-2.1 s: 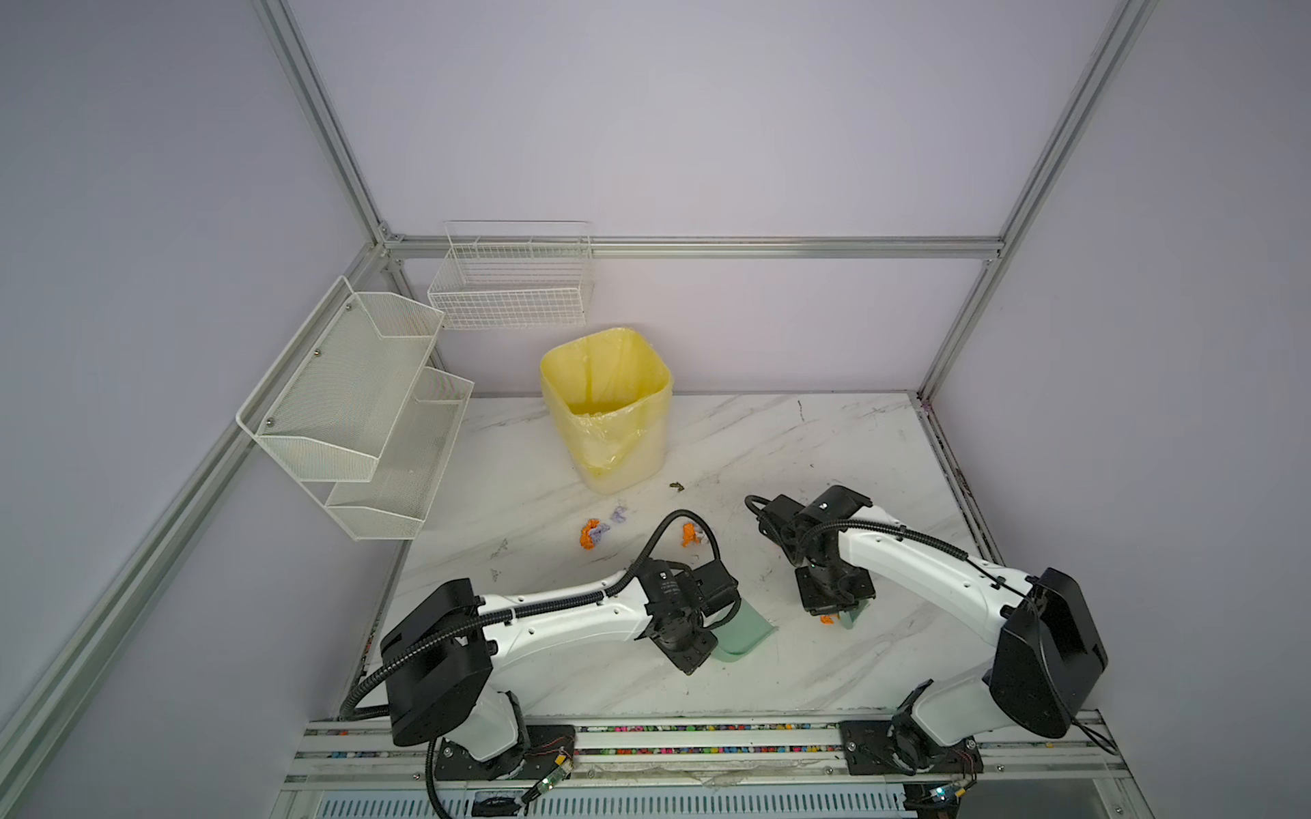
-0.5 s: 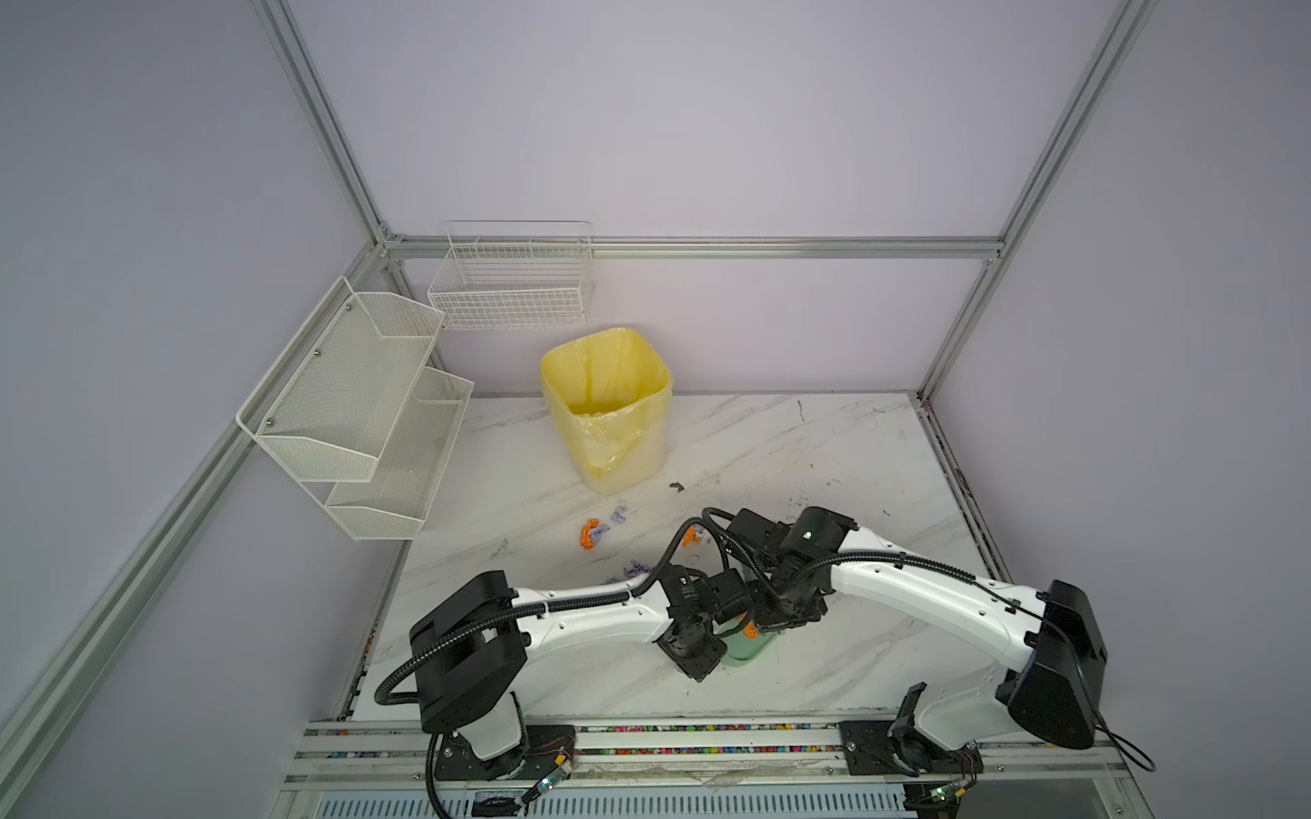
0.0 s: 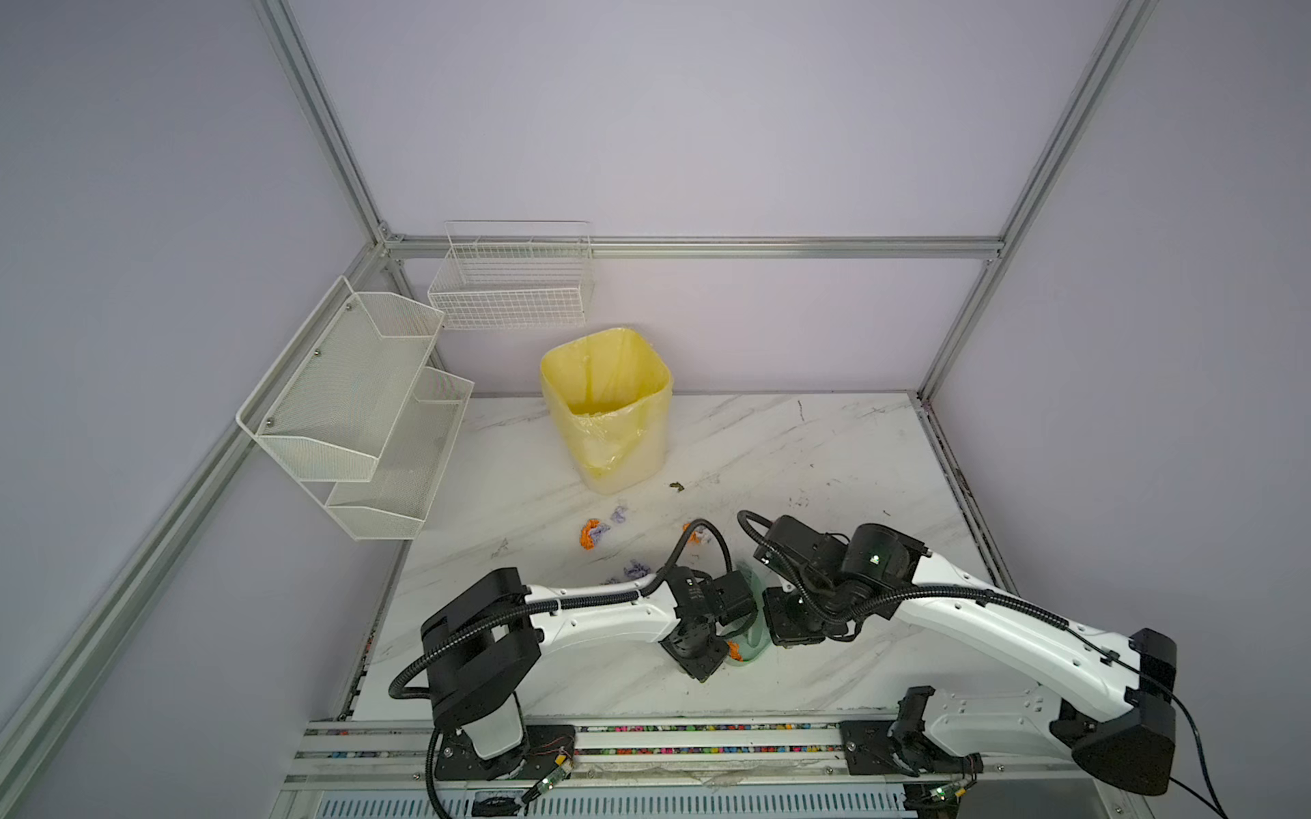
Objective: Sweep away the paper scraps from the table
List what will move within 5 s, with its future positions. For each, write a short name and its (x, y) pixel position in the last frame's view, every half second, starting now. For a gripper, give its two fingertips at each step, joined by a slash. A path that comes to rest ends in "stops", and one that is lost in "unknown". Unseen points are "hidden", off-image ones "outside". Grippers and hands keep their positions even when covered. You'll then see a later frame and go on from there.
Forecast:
green dustpan: (742, 629) (746, 624) (744, 604) (733, 563) (725, 516) (723, 470) (712, 425) (685, 388) (650, 342) (631, 341) (613, 335)
green hand brush: (762, 598) (778, 559) (793, 487) (798, 465) stops
orange paper scraps: (733, 651) (737, 643) (733, 624) hidden (723, 538) (723, 499) (704, 451) (676, 409) (639, 369) (627, 369) hidden
robot's left gripper: (692, 655)/(701, 665) (696, 648)/(706, 657) (695, 639)/(706, 647) (695, 610)/(707, 617) (689, 573)/(703, 580) (689, 532)/(703, 537) (687, 482)/(700, 486) (671, 446)/(683, 446) (644, 397)/(652, 391) (634, 391)/(638, 384) (622, 381)/(619, 372)
robot's right gripper: (772, 634)/(779, 634) (790, 585)/(797, 585) (799, 521)/(805, 522) (801, 499)/(807, 500) stops

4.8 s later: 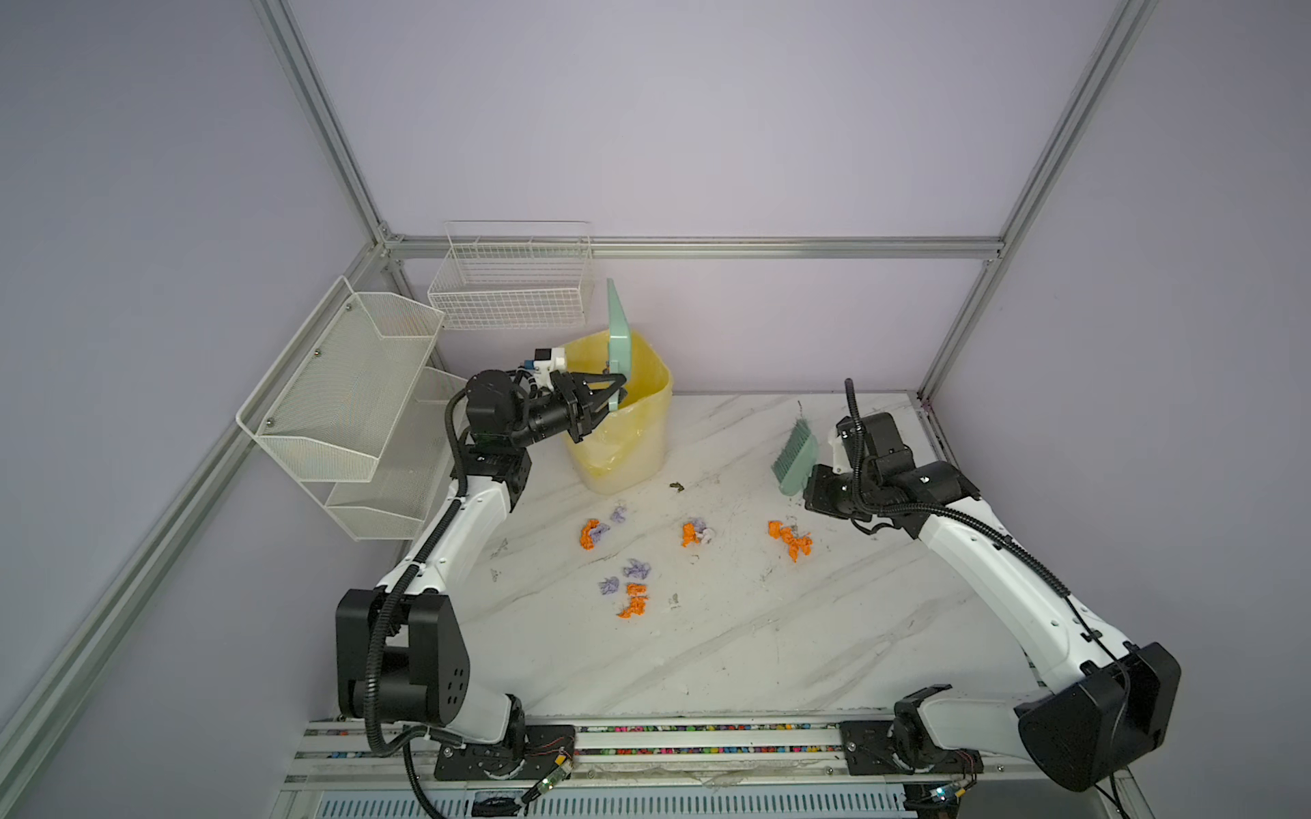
green dustpan: (619, 340) (605, 328) (602, 330) (609, 350) (646, 384) (680, 428) (707, 476) (735, 523) (752, 566) (757, 586) (761, 595)
green hand brush: (797, 463) (797, 463) (795, 463) (795, 463) (795, 456) (804, 451) (820, 449) (836, 447) (837, 456) (836, 468) (823, 497)
robot's left gripper: (625, 389)/(624, 380) (618, 377)/(614, 368) (616, 381)/(612, 372) (616, 406)/(615, 397) (636, 435)/(639, 428) (679, 490)/(686, 485) (697, 540)/(707, 540) (707, 580)/(719, 584) (711, 609)/(723, 615) (713, 625)/(724, 632) (719, 625)/(730, 633)
robot's right gripper: (805, 493)/(811, 495) (804, 493)/(810, 495) (804, 494)/(809, 495) (803, 494)/(808, 496) (803, 493)/(809, 494) (812, 476)/(818, 478) (828, 476)/(834, 477) (849, 478)/(856, 478) (842, 500)/(849, 500) (839, 506)/(845, 506) (817, 525)/(823, 524)

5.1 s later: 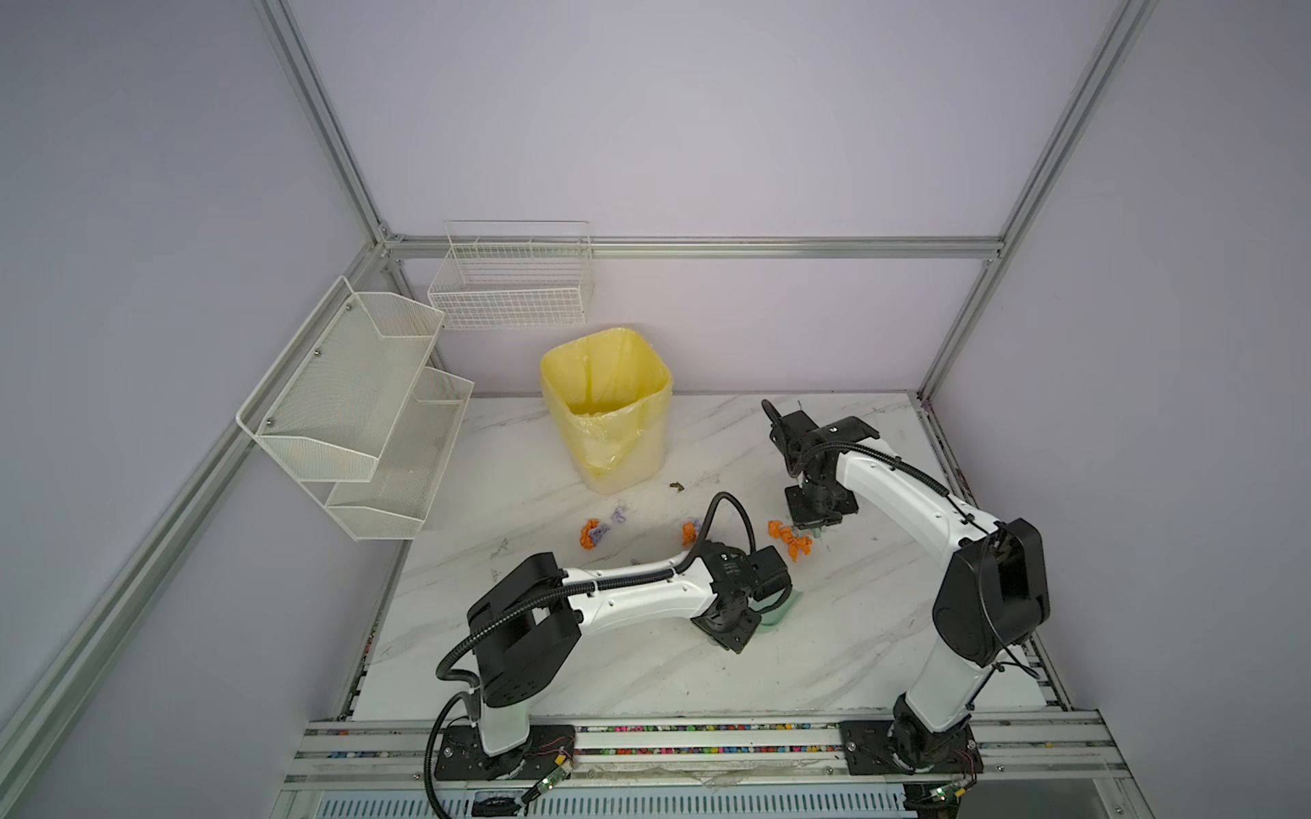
green dustpan: (762, 596) (767, 594) (769, 585) (762, 581) (762, 579) (762, 577) (760, 577) (758, 576) stops
green hand brush: (819, 504) (811, 521) (794, 532) (791, 528) (783, 504) (776, 481) (764, 504) (768, 508) (778, 512) (774, 516) (760, 520)
orange paper scraps: (789, 538) (789, 541) hidden (760, 571) hidden hidden hidden hidden hidden hidden hidden
robot's left gripper: (720, 627)/(730, 635) (725, 625)/(736, 633) (729, 614)/(739, 621) (726, 610)/(737, 616) (723, 608)/(734, 614) stops
robot's right gripper: (816, 524)/(822, 522) (809, 536)/(815, 535) (794, 563)/(800, 561) (801, 569)/(807, 568) (797, 535)/(803, 534) (787, 509)/(793, 508) (778, 535)/(784, 535) (778, 548)/(784, 548) (798, 537)/(805, 537) (796, 547)/(802, 547) (773, 555)/(779, 555)

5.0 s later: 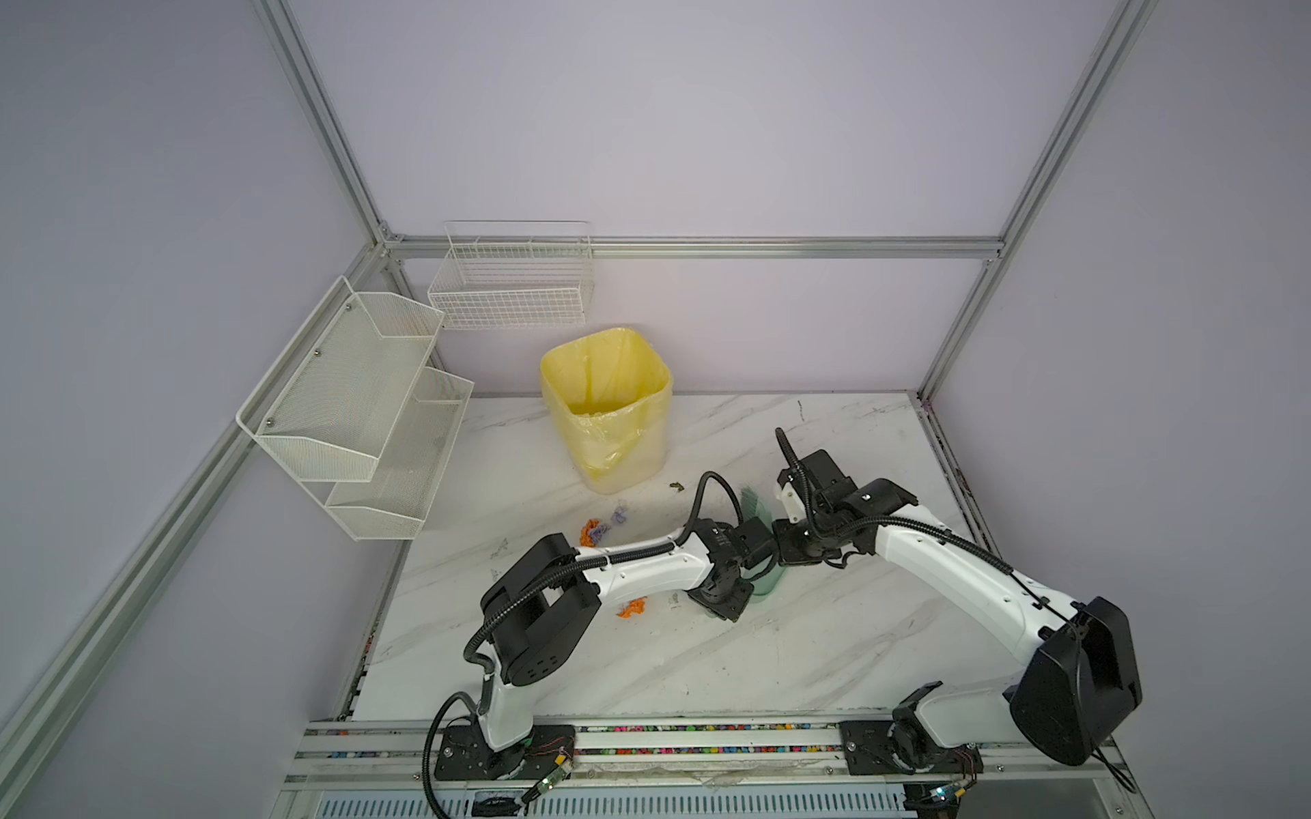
green dustpan: (754, 567) (754, 560) (756, 549) (756, 538) (754, 533) (755, 531) (756, 530) (757, 526) (761, 502) (753, 462) (734, 427)
green hand brush: (760, 520) (770, 518) (773, 506) (790, 528) (797, 499) (814, 478) (830, 464) (829, 473) stops
orange paper scraps: hidden hidden hidden hidden hidden hidden hidden hidden (742, 512) (736, 469) (719, 436)
robot's left gripper: (716, 601)/(726, 607) (719, 595)/(729, 602) (724, 590)/(734, 595) (726, 574)/(737, 579) (728, 571)/(739, 576) (728, 567)/(739, 572) (725, 571)/(737, 576) (723, 569)/(735, 574) (730, 542)/(743, 546) (727, 503)/(739, 505) (723, 484)/(735, 484)
robot's right gripper: (773, 555)/(779, 555) (789, 558)/(794, 558) (784, 545)/(790, 545) (804, 568)/(810, 569) (812, 537)/(819, 538) (827, 498)/(833, 500) (837, 493)/(842, 496) (831, 509)/(835, 512) stops

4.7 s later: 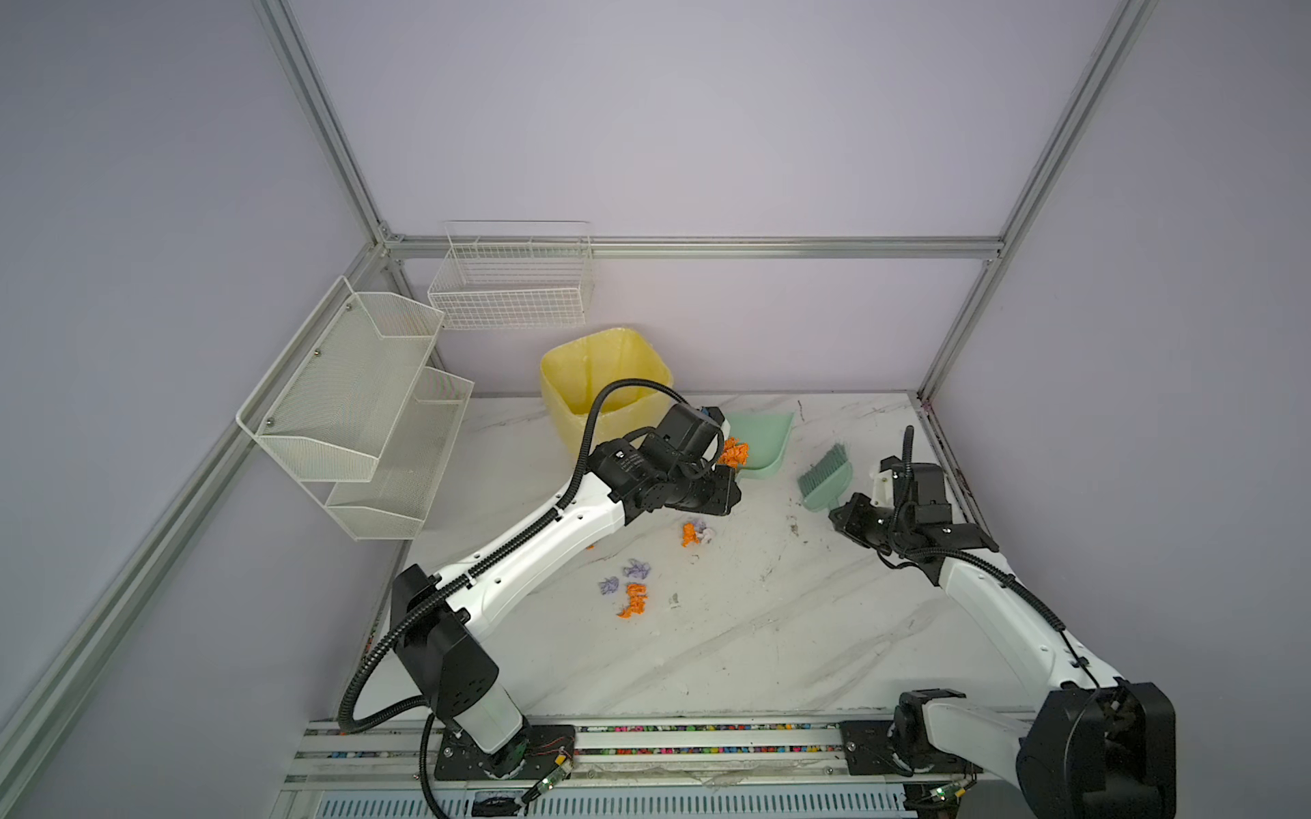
green dustpan: (750, 446) (723, 414) (692, 385) (655, 359) (624, 342) (609, 339) (607, 341) (609, 354) (614, 386) (614, 423) (608, 465)
green hand brush: (828, 481) (828, 480) (828, 478) (828, 476) (828, 475) (827, 474) (821, 472) (811, 466) (808, 454) (781, 449) (735, 454)
orange paper scraps: (733, 452) (709, 424) (680, 399) (644, 379) (623, 367) hidden hidden hidden hidden hidden hidden
robot's left gripper: (727, 495)/(739, 496) (714, 472)/(725, 472) (676, 435)/(688, 433) (640, 394)/(647, 388) (628, 395)/(630, 387) (619, 388)/(616, 379) (618, 388)/(614, 379) (615, 416)/(614, 409) (615, 454)/(617, 448) (618, 485)/(623, 482) (603, 529)/(611, 527)
robot's right gripper: (831, 514)/(836, 517) (832, 514)/(836, 517) (832, 511)/(837, 514) (831, 509)/(836, 512) (832, 508)/(836, 511) (831, 507)/(835, 510) (826, 510)/(831, 513) (814, 504)/(818, 506) (811, 493)/(815, 495) (803, 474)/(807, 476) (743, 485)/(747, 487)

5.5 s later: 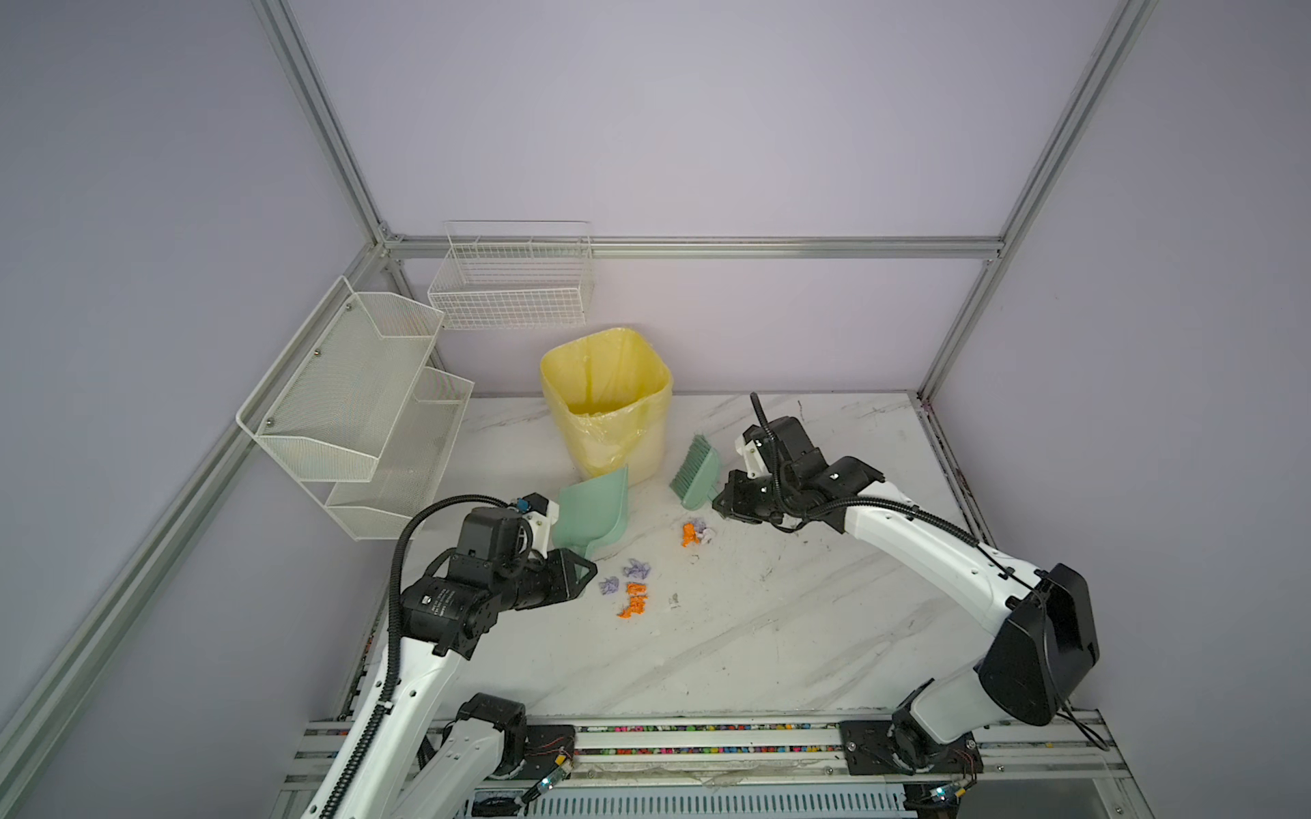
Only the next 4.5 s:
green dustpan: (588, 514) (578, 521) (586, 528) (622, 545) (670, 553) (706, 554) (722, 573) (733, 594) stops
green hand brush: (699, 477) (687, 498) (687, 510) (718, 522) (762, 514) (779, 501) (794, 499) (807, 490) (815, 489) (806, 501)
orange and purple paper scraps: (694, 532) (694, 532) (701, 537) (735, 548) (767, 551) stops
robot's left gripper: (584, 572)/(595, 569) (571, 577)/(583, 574) (574, 583)/(586, 580) (601, 595)/(614, 595) (650, 602)/(662, 604) (678, 598)/(691, 601) (687, 612)/(699, 617) (692, 629)/(703, 634) (700, 645)/(712, 651) (699, 637)/(711, 644)
robot's right gripper: (713, 505)/(718, 506) (695, 525)/(700, 526) (697, 534)/(703, 534) (723, 543)/(729, 544) (780, 543)/(786, 545) (794, 526)/(800, 527) (808, 528)/(814, 529) (815, 517)/(822, 517) (823, 519)/(830, 518) (809, 523)/(815, 522)

